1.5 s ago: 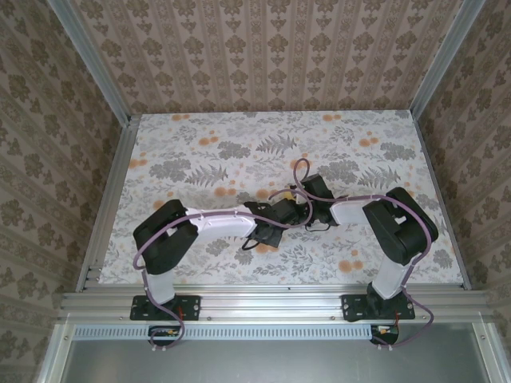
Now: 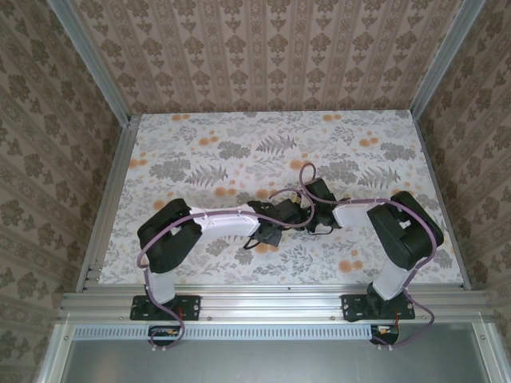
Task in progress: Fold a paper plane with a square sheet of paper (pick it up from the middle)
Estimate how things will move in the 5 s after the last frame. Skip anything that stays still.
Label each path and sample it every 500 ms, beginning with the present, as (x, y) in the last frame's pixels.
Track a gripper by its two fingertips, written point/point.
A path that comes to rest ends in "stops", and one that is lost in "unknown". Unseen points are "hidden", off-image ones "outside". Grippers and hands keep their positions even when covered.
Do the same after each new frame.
robot's left gripper: (263, 233)/(266, 233) (260, 224)/(269, 227) (256, 227)/(262, 227) (263, 227)/(266, 227) (263, 226)/(266, 226) (265, 221)/(269, 221) (268, 222)/(270, 222) (269, 222)/(271, 222) (268, 222)/(272, 223) (269, 222)/(276, 223) (269, 222)/(278, 223)

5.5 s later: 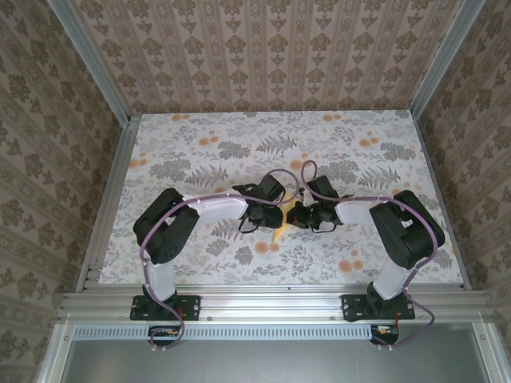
robot's right gripper: (287, 221)/(287, 222) (288, 218)/(288, 218) (288, 219)/(288, 219) (287, 219)/(287, 219) (288, 212)/(291, 213) (291, 209)/(294, 211) (290, 213)/(291, 213) (288, 206)/(289, 206) (288, 209)/(288, 209) (288, 215)/(289, 215) (287, 215)/(287, 215)

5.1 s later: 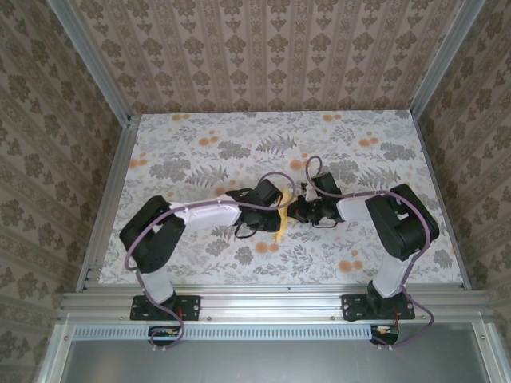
robot's left gripper: (270, 225)/(275, 225) (275, 220)/(277, 220) (276, 222)/(276, 222) (277, 222)/(277, 222) (277, 228)/(281, 228) (278, 230)/(284, 230) (281, 230)/(287, 230) (278, 228)/(285, 228) (275, 233)/(282, 233) (277, 235)/(284, 235) (277, 227)/(284, 228)

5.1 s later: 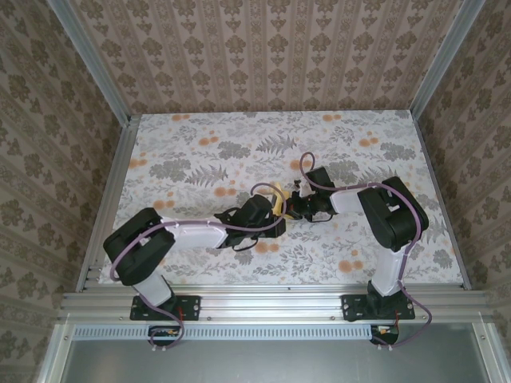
yellow folded paper: (280, 207) (280, 207) (280, 207) (280, 207) (280, 207) (279, 209) (275, 217) stops
robot's left gripper: (277, 225)/(283, 225) (279, 227)/(282, 227) (283, 234)/(287, 234) (286, 241)/(289, 242) (277, 225)/(280, 225) (268, 226)/(270, 226) (266, 224)/(268, 223) (270, 231)/(271, 231) (270, 232)/(270, 232) (269, 232)/(269, 232) (263, 228)/(266, 228)

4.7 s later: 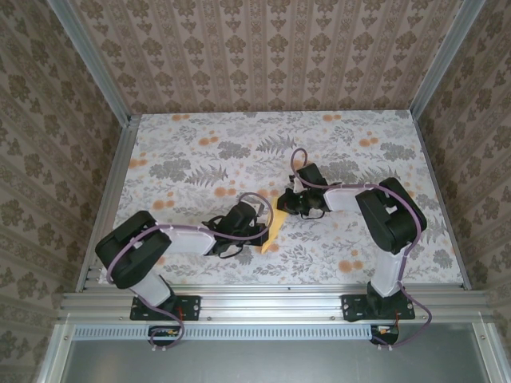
robot's right gripper: (277, 208)/(278, 208) (277, 207)/(278, 208) (277, 207)/(278, 207) (268, 205)/(269, 205) (263, 219)/(264, 219) (269, 213)/(269, 213) (274, 195)/(275, 195) (276, 184)/(277, 185) (268, 209)/(269, 210) (274, 195)/(274, 195) (284, 168)/(292, 170)

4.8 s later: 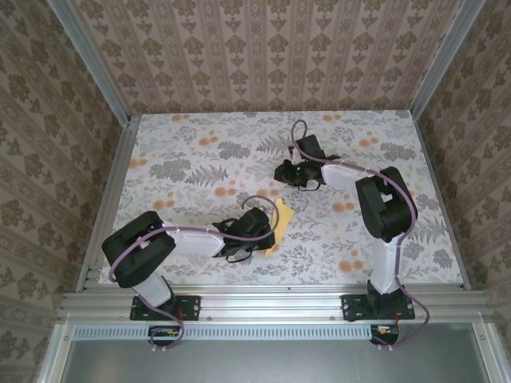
yellow folded paper: (279, 222) (277, 224) (275, 226) (274, 227) (278, 221) (277, 216) (269, 218) stops
robot's left gripper: (269, 239)/(271, 238) (259, 234)/(273, 236) (264, 230)/(277, 235) (264, 228)/(271, 230) (263, 222)/(264, 222) (266, 215)/(266, 214) (259, 224)/(260, 223) stops
robot's right gripper: (275, 178)/(278, 179) (301, 182)/(316, 187) (307, 192)/(324, 198) (307, 192)/(324, 198) (307, 199)/(321, 205) (298, 211)/(313, 215) (277, 227)/(290, 228) (270, 229)/(280, 229) (269, 229)/(280, 229) (267, 231)/(276, 231) (267, 233)/(274, 233)

